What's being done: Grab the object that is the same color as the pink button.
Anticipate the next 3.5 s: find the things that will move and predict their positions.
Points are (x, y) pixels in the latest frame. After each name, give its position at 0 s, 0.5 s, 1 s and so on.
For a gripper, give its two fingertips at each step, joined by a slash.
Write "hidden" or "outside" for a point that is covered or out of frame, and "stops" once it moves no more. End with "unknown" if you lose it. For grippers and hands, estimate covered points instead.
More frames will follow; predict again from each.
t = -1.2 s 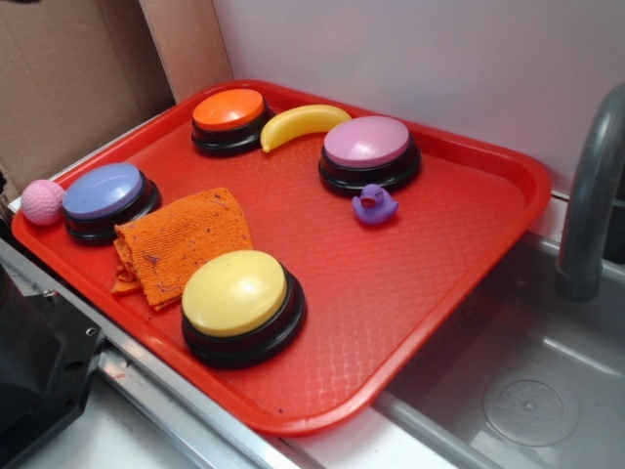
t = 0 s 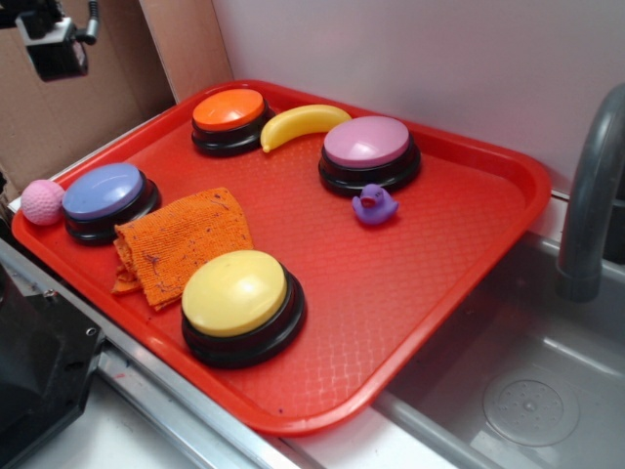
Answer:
pink golf ball: (44, 202) (45, 201) (46, 200) (46, 202) (45, 204) (45, 205) (36, 167) (61, 90)
robot gripper: (0, 93)/(44, 76) (0, 142)/(44, 117) (0, 191)/(44, 158) (14, 207)/(63, 169) (22, 207)/(64, 175) (26, 208)/(57, 185) (19, 164)/(43, 151) (44, 82)/(69, 75)

